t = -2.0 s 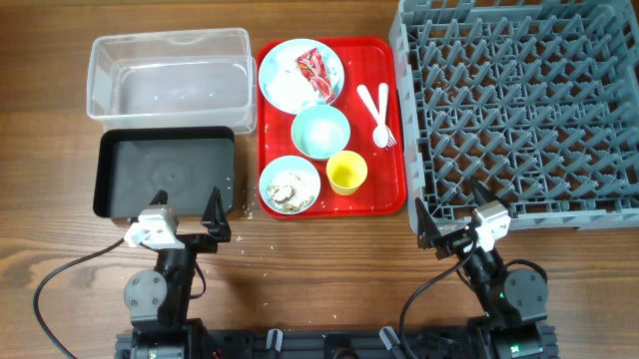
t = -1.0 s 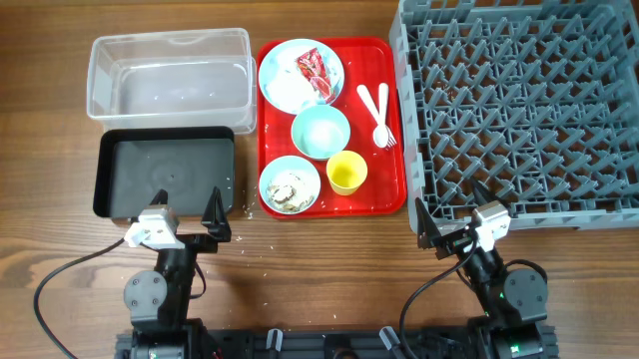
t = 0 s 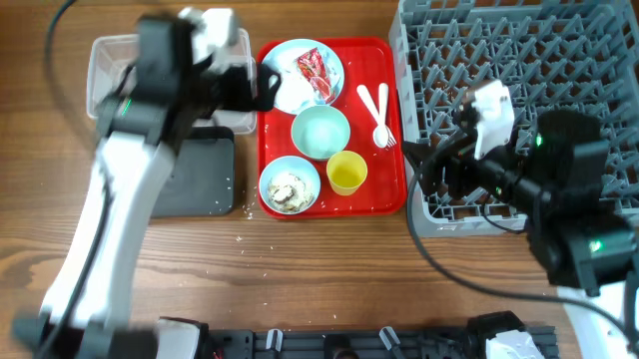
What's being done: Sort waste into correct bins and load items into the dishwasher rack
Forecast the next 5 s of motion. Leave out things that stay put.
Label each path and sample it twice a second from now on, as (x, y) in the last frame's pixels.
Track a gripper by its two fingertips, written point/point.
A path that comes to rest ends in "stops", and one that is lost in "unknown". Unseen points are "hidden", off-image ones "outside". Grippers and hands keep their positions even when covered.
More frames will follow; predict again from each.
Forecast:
crumpled white napkin: (291, 82) (293, 83) (285, 75) (270, 60) (247, 58) (202, 98) (201, 97) stops
red wrapper: (315, 73) (317, 76) (323, 85) (331, 96) (341, 108) (354, 121) stops
robot's left gripper: (223, 76)/(275, 81) (276, 65)/(322, 59) (281, 88)/(320, 75) (305, 70)/(305, 70) (215, 48)/(215, 48) (219, 62)/(264, 47) (292, 86)/(333, 84) (329, 99)/(363, 102) (341, 108)/(368, 113) (338, 108)/(368, 114) (317, 158)/(344, 164)
robot's right gripper: (404, 146)/(454, 118) (400, 135)/(449, 118) (400, 138)/(448, 122) (399, 138)/(447, 122) (399, 138)/(447, 123) (398, 138)/(445, 124) (386, 112)/(424, 117) (438, 124)/(480, 132) (444, 130)/(488, 139) stops

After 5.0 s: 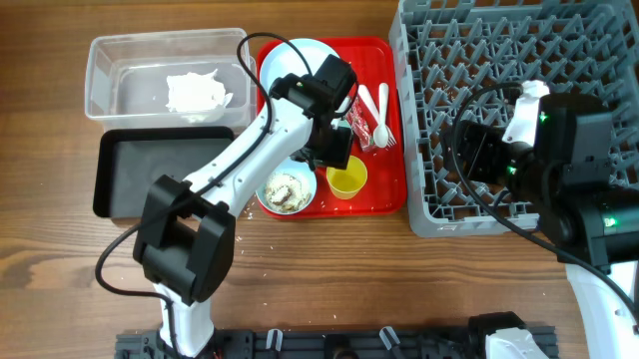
yellow cup: (346, 177) (351, 156) (343, 109) (336, 81) (384, 77) (434, 142) (449, 195) (446, 200) stops
mint green bowl: (323, 138) (323, 138) (323, 138) (323, 138) (323, 138) (323, 138) (323, 138) (323, 138) (324, 138) (326, 139) (407, 80)
robot's left gripper: (317, 158)/(344, 164) (338, 171)/(338, 171) (323, 93)/(323, 93) (323, 88)/(323, 88) (324, 92)/(323, 84) (279, 104)/(303, 104) (274, 104)/(300, 106) (273, 108)/(299, 109) (258, 117)/(283, 112) (223, 111)/(249, 101) (223, 112)/(249, 101)
robot's right gripper: (443, 133)/(488, 143) (443, 134)/(488, 143) (365, 98)/(386, 87) (339, 104)/(344, 83) (369, 81)/(375, 70) (439, 167)/(467, 177) (440, 183)/(473, 194) (422, 141)/(463, 153) (350, 128)/(375, 136) (351, 149)/(352, 149) (419, 96)/(420, 96)

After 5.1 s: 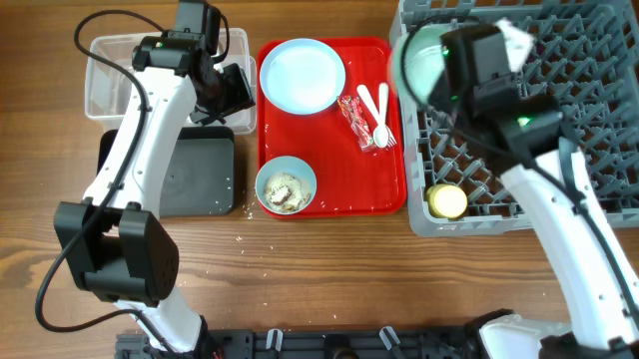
red wrapper: (356, 123) (356, 123) (356, 123) (356, 123) (356, 123) (356, 123) (356, 123) (356, 126) (290, 96) (225, 64) hidden
mint green bowl: (427, 65) (473, 14) (455, 23) (438, 43) (429, 60) stops
robot's left gripper: (223, 112)/(250, 101) (239, 111)/(266, 103) (239, 111)/(266, 102) (239, 111)/(266, 102) (244, 112)/(274, 104) (340, 127)/(371, 125) (343, 117)/(367, 111) (356, 115)/(358, 115) (333, 83)/(333, 83) (179, 76)/(209, 53) (244, 113)/(289, 102)
robot's right gripper: (467, 83)/(467, 83) (494, 15)/(494, 15) (476, 24)/(477, 24) (421, 35)/(444, 29) (417, 17)/(471, 16) (527, 56)/(586, 83) (516, 79)/(571, 104) (515, 87)/(567, 112) (514, 90)/(566, 115) (512, 94)/(563, 117) (504, 94)/(553, 117)

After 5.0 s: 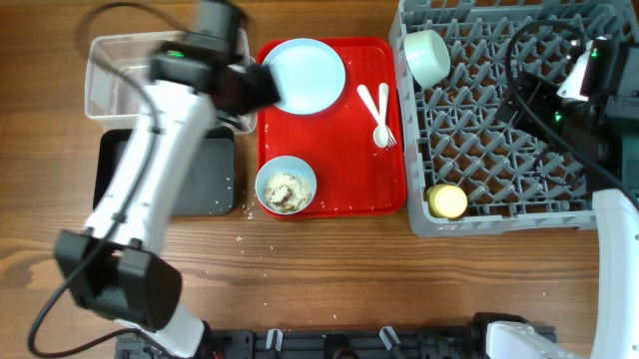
light blue bowl: (286, 184) (281, 179) (266, 162) (251, 145) (200, 153) (187, 154) (187, 147) (192, 147) (227, 148) (289, 150) (314, 165)
rice and food scraps: (286, 191) (281, 186) (266, 168) (252, 151) (195, 160) (180, 173) (177, 176) (175, 178) stops
robot's left gripper: (227, 109)/(272, 93) (308, 164)/(337, 168) (320, 173)/(320, 173) (295, 141)/(295, 141) (203, 139)/(203, 139) (182, 137)/(182, 137) (173, 136)/(173, 136) (170, 132)/(170, 132) (158, 117)/(158, 117) (288, 122)/(288, 122) (338, 172)/(341, 173)
robot's right gripper: (504, 94)/(554, 117) (497, 108)/(546, 129) (496, 108)/(546, 129) (496, 108)/(545, 129) (495, 108)/(545, 129) (495, 107)/(545, 128) (495, 107)/(545, 128) (495, 107)/(545, 129) (495, 109)/(544, 130) (493, 109)/(542, 130) (467, 109)/(515, 126)

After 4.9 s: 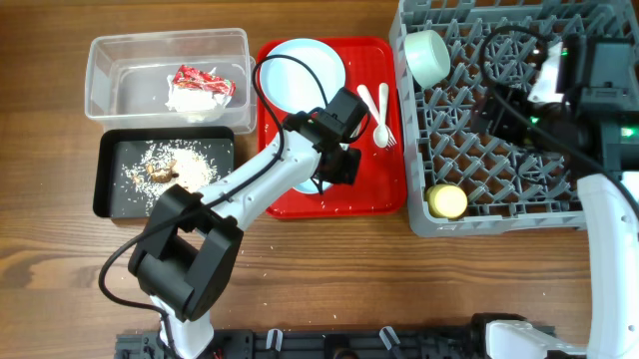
light blue bowl: (313, 166) (315, 161) (327, 152) (398, 105) (481, 98) (466, 88) (455, 103) (443, 119) (436, 129) (436, 129) hidden
light blue plate: (302, 76) (302, 76) (302, 76) (302, 76) (302, 76) (302, 76) (302, 76) (302, 76) (301, 83) (300, 99) (312, 82)
robot's left gripper: (341, 173)/(341, 173) (241, 110)/(273, 102) (160, 108)/(183, 92) (150, 117)/(194, 86) stops
robot's right gripper: (475, 109)/(523, 128) (369, 115)/(413, 125) (328, 167)/(340, 168) (429, 121)/(430, 121) (498, 110)/(498, 110) (480, 95)/(480, 95) (418, 117)/(444, 107) (324, 73)/(357, 75) (326, 87)/(344, 97) (337, 114)/(337, 114) (387, 64)/(388, 64)

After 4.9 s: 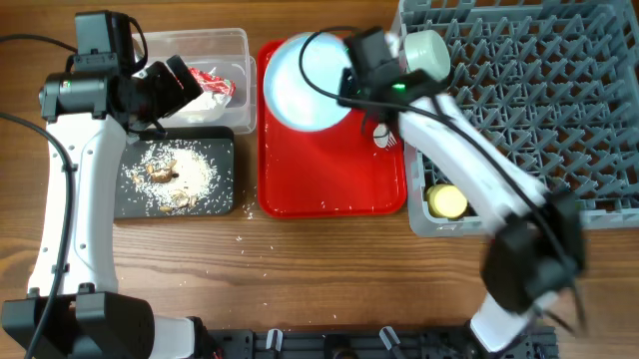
light blue plate: (312, 82) hidden hidden (490, 81) stops
white plastic spoon: (381, 116) (381, 116) (381, 116) (381, 116) (381, 116) (381, 116) (381, 116) hidden (364, 84) hidden hidden
white plastic fork: (376, 116) (376, 116) (376, 116) (376, 116) (376, 116) hidden hidden (355, 127) (357, 134) stops
robot's right gripper: (359, 86)/(360, 86) (530, 49)/(530, 49) (538, 44)/(538, 44) (490, 67)/(541, 45) (353, 65)/(400, 56) (351, 124)/(385, 124) (358, 130)/(385, 128) (365, 143)/(369, 142) (367, 121)/(369, 121) (471, 141)/(473, 142) (466, 145)/(484, 190)

